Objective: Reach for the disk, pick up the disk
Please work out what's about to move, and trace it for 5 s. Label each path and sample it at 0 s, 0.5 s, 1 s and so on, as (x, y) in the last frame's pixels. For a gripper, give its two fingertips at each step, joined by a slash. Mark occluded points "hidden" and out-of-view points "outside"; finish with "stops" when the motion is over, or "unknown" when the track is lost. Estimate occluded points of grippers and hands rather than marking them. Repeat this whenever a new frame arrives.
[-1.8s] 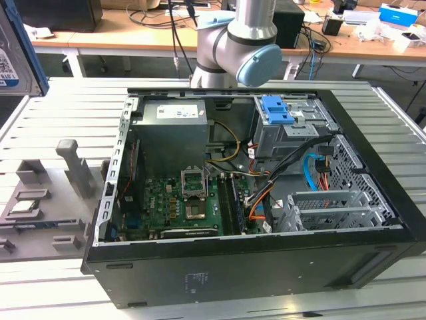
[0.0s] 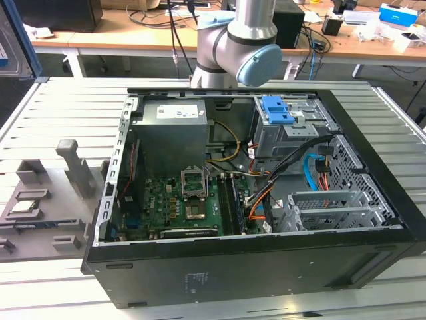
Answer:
hard disk in blue caddy: (5, 35) (13, 31) (20, 28) (30, 27) (44, 26) (61, 26) (77, 26) (93, 26) (108, 26) (124, 26) (140, 26)
black robot gripper: outside outside outside outside outside (34, 2)/(42, 0) (52, 3)/(59, 0) (69, 3)/(75, 0) (85, 3)/(91, 0) (103, 4)/(108, 0) (121, 5)/(124, 0)

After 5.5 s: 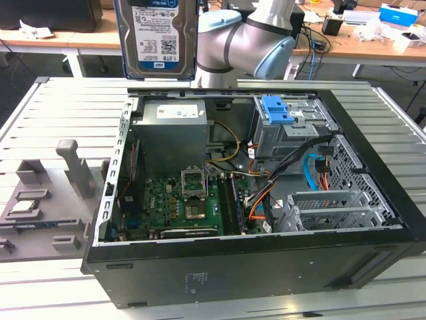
hard disk in blue caddy: (156, 27) (172, 27) (186, 28) (198, 28) (205, 29) (211, 31) (218, 32) (221, 34) (222, 35) (223, 38) (224, 40)
black robot gripper: (138, 5)/(141, 1) (155, 6)/(157, 1) (169, 6)/(170, 1) (182, 7)/(182, 1) (190, 9)/(189, 2) (197, 10)/(196, 3) (204, 11)/(203, 4) (208, 12)/(206, 5) (208, 14)/(207, 6) (209, 16)/(208, 8) (210, 19)/(209, 10)

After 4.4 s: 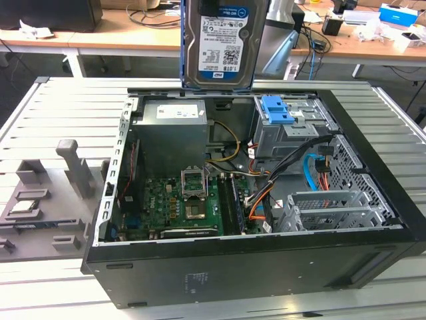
hard disk in blue caddy: (222, 37) (224, 39) (225, 42) (226, 44) (228, 46) (229, 49) (231, 52) (232, 54) (234, 57) (235, 60) (236, 62)
black robot gripper: (209, 16)/(208, 8) (210, 18)/(209, 10) (211, 21)/(210, 12) (212, 23)/(210, 15) (213, 26)/(211, 17) (214, 28)/(212, 19) (215, 31)/(213, 22) (216, 34)/(214, 24) (217, 37)/(215, 27) (218, 40)/(216, 30) (219, 42)/(216, 32)

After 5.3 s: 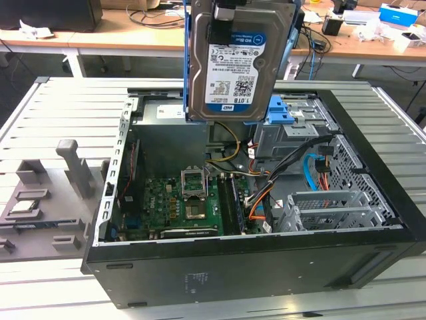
hard disk in blue caddy: (237, 64) (239, 67) (240, 71) (242, 75) (244, 80) (246, 84) (248, 89) (250, 95) (251, 101) (255, 109) (261, 119)
black robot gripper: (220, 44)/(217, 33) (220, 49)/(218, 38) (222, 53)/(219, 42) (223, 58)/(220, 46) (224, 63)/(221, 51) (225, 68)/(222, 56) (227, 74)/(223, 61) (228, 81)/(225, 67) (229, 87)/(226, 73) (232, 96)/(229, 82) (239, 108)/(234, 93)

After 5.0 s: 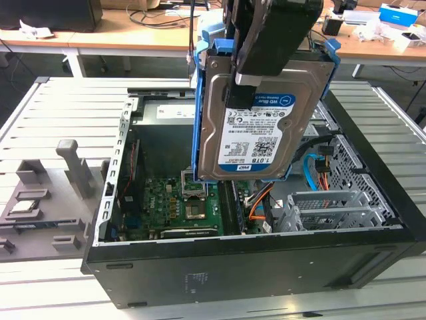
hard disk in blue caddy: (261, 119) (275, 124) (292, 127) (313, 128) (333, 128) (348, 128) (362, 129) (376, 129) (382, 132) (384, 136) (386, 140)
black robot gripper: (239, 108)/(234, 93) (257, 114)/(251, 98) (277, 118)/(269, 102) (300, 119)/(290, 103) (322, 120)/(310, 104) (339, 120)/(326, 104) (355, 121)/(341, 105) (371, 121)/(356, 105) (379, 124)/(363, 108) (381, 129)/(365, 113) (383, 134)/(367, 118)

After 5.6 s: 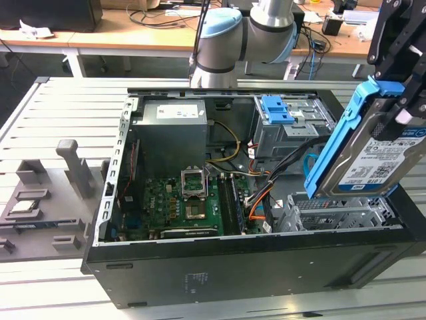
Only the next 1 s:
hard disk in blue caddy: (387, 145) (381, 145) (374, 145)
black robot gripper: (385, 140)/(369, 123) (378, 141)/(362, 124) (371, 141)/(356, 125)

